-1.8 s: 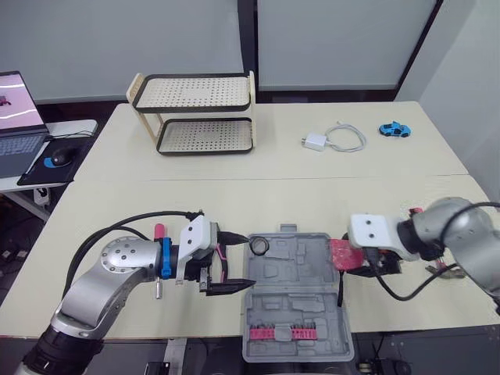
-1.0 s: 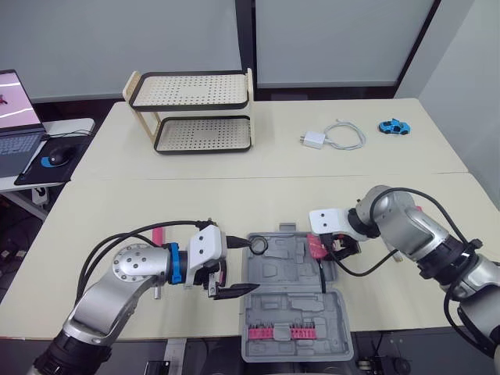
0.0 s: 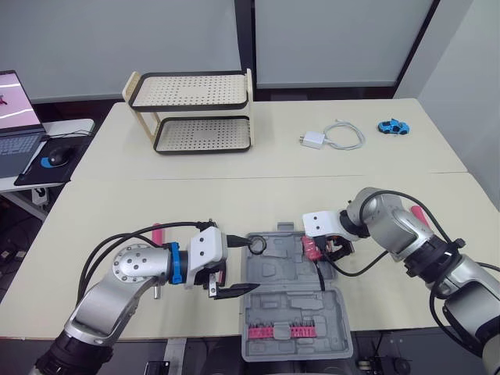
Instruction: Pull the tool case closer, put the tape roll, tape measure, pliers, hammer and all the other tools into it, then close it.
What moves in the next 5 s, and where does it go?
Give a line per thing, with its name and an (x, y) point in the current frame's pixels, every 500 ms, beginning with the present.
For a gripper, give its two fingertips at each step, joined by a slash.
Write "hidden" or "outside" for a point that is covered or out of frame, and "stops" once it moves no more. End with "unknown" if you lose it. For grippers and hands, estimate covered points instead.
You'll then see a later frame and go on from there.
left gripper: (253, 242)/(260, 285) (254, 243)/(261, 285) (255, 243)/(261, 285) (255, 242)/(261, 284) (255, 241)/(261, 283) (241, 229)/(250, 268) (225, 215)/(237, 249) (113, 244)/(140, 263) (82, 272)/(112, 284) (81, 278)/(112, 289) (90, 278)/(121, 288)
right gripper: (312, 237)/(314, 259) (310, 235)/(312, 252) (307, 233)/(309, 245) (311, 235)/(311, 246) (312, 236)/(310, 245) (310, 231)/(309, 240) (309, 226)/(307, 235) (420, 238)/(415, 247) (489, 274)/(473, 286) (498, 281)/(482, 294) (474, 269)/(460, 287)

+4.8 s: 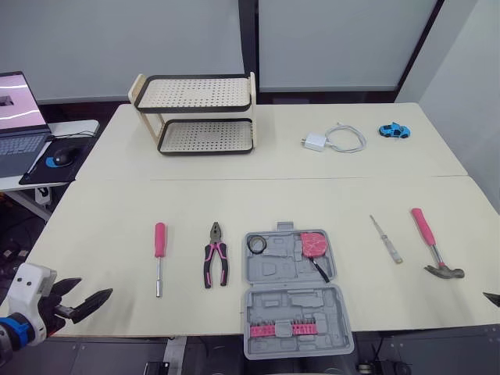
pink and black pliers: (216, 255) (216, 255) (217, 255) (219, 254) (219, 254) (219, 254) (218, 254) (216, 246) (219, 222) (275, 239) (280, 252)
left gripper: (82, 279)/(113, 289) (102, 276)/(133, 286) (122, 274)/(153, 283) (159, 254)/(193, 260) (189, 244)/(220, 242) (203, 246)/(229, 244) (209, 247)/(230, 246) (208, 240)/(226, 237) (213, 214)/(229, 218) (277, 228)/(279, 252) (283, 240)/(281, 263)
right gripper: (498, 280)/(482, 293) (435, 251)/(426, 279) (369, 223)/(370, 265) (326, 211)/(331, 257) (315, 215)/(321, 259) (315, 219)/(323, 263) (316, 221)/(325, 265) (315, 220)/(323, 264) (315, 215)/(317, 261) (330, 227)/(323, 273) (305, 236)/(299, 278)

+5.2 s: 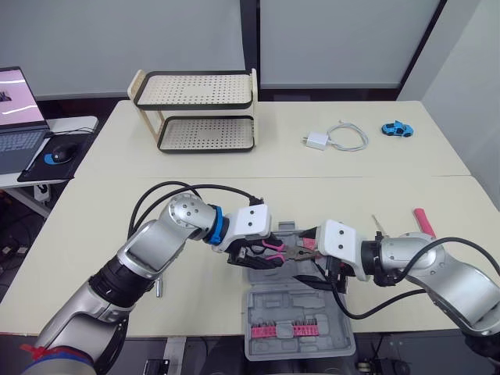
pink and black pliers: (280, 253) (277, 253) (279, 253) (289, 253) (293, 254) (287, 258) (281, 262) (280, 265) stops
left gripper: (282, 241)/(281, 264) (280, 241)/(279, 264) (270, 242)/(269, 268) (246, 246)/(243, 281) (230, 247)/(225, 289) (229, 245)/(225, 287) (227, 243)/(226, 285) (228, 243)/(228, 284) (229, 244)/(228, 286) (229, 245)/(229, 288) (223, 251)/(225, 292)
right gripper: (298, 235)/(292, 277) (291, 242)/(288, 268) (291, 246)/(290, 261) (304, 244)/(304, 259) (310, 244)/(311, 258) (303, 248)/(304, 261) (296, 251)/(297, 264) (287, 235)/(292, 265) (278, 246)/(281, 260) (277, 255)/(279, 262) (295, 261)/(295, 267)

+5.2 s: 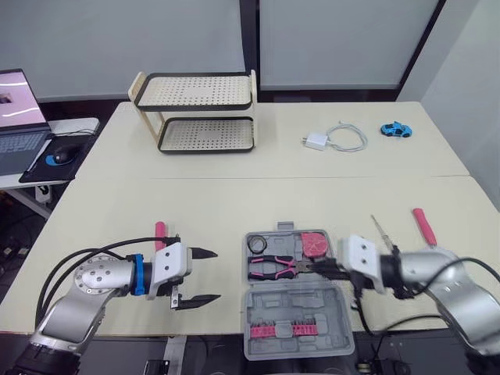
pink tape measure: (314, 245) (314, 245) (314, 245) (315, 244) (317, 241) (317, 234) (317, 228) (315, 224) stops
pink and black pliers: (283, 267) (283, 267) (283, 267) (284, 267) (286, 262) (285, 254) (286, 247) (284, 244) stops
gray tool case: (296, 293) (296, 293) (296, 293) (297, 292) (297, 286) (296, 276) (295, 268) (294, 264) stops
black tape roll: (257, 245) (257, 245) (257, 245) (258, 243) (260, 239) (261, 232) (262, 225) (260, 221) stops
left gripper: (218, 255)/(221, 295) (230, 268)/(232, 293) (241, 281)/(243, 290) (251, 284)/(253, 286) (254, 277)/(255, 280) (254, 268)/(256, 270) (255, 260)/(256, 262) (254, 257)/(256, 259) stops
right gripper: (311, 265)/(309, 269) (324, 272)/(322, 275) (337, 279)/(335, 282) (336, 280)/(335, 283) (333, 275)/(332, 278) (332, 268)/(330, 270) (330, 262)/(329, 264) (329, 257)/(327, 259) (327, 254)/(326, 256) (327, 252)/(326, 255) (332, 255)/(330, 257)

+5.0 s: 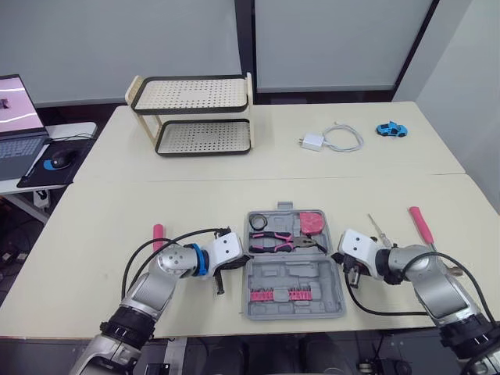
clear tester screwdriver: (385, 238) (386, 239) (387, 239) (387, 240) (387, 240) (387, 240) (386, 239) (385, 238) (385, 239) (377, 248) (365, 261)
left gripper: (252, 256)/(253, 258) (194, 265)/(204, 273) (137, 273)/(155, 288) (80, 282)/(105, 302) (90, 279)/(115, 299) (143, 253)/(162, 280) (223, 221)/(234, 259) (252, 222)/(259, 262) (255, 224)/(263, 265) (256, 227)/(263, 269) (255, 232)/(260, 275)
right gripper: (332, 255)/(330, 257) (386, 256)/(378, 267) (440, 258)/(425, 277) (494, 259)/(472, 288) (495, 258)/(472, 287) (463, 248)/(438, 273) (410, 229)/(384, 247) (391, 225)/(370, 239) (388, 232)/(372, 241) (378, 247)/(373, 251) (366, 261)/(360, 265)

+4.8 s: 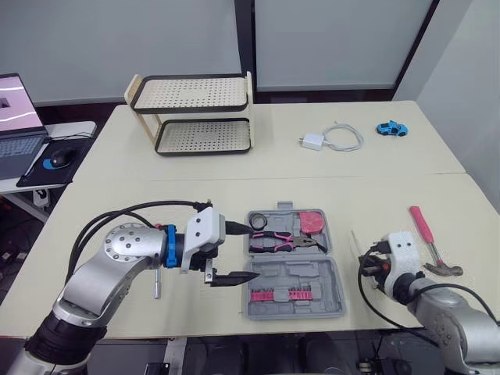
clear tester screwdriver: (365, 260) (365, 263) (364, 265) (364, 266) (364, 266) (363, 266) (365, 267) (375, 272) (397, 275) (381, 266) (376, 258)
left gripper: (255, 230)/(260, 274) (255, 234)/(260, 277) (255, 234)/(260, 278) (257, 233)/(262, 278) (259, 232)/(265, 277) (261, 234)/(267, 279) (262, 244)/(270, 289) (262, 246)/(270, 290) (267, 245)/(273, 289) (270, 241)/(276, 288) (272, 241)/(277, 288)
right gripper: (366, 259)/(361, 263) (365, 263)/(359, 267) (377, 259)/(352, 262) (380, 256)/(352, 258) (381, 254)/(352, 254) (380, 252)/(352, 253) (374, 257)/(352, 261) (379, 263)/(370, 265) (393, 270)/(392, 276) (381, 263)/(377, 268) (377, 255)/(372, 259)

